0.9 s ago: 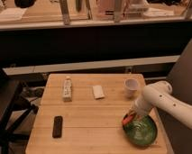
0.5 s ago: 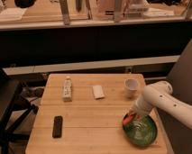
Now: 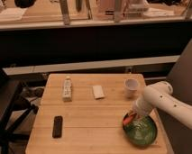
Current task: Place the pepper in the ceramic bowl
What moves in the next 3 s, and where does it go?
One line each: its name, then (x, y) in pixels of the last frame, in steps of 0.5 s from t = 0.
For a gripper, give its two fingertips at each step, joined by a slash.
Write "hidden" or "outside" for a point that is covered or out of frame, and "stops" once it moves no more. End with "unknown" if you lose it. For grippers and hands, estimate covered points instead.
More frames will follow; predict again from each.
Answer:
robot's right gripper: (134, 118)/(131, 116) (134, 118)/(131, 116) (134, 118)/(132, 116) (135, 119)/(131, 116) (135, 119)/(131, 116) (136, 120)/(130, 116) (137, 121)/(129, 116)

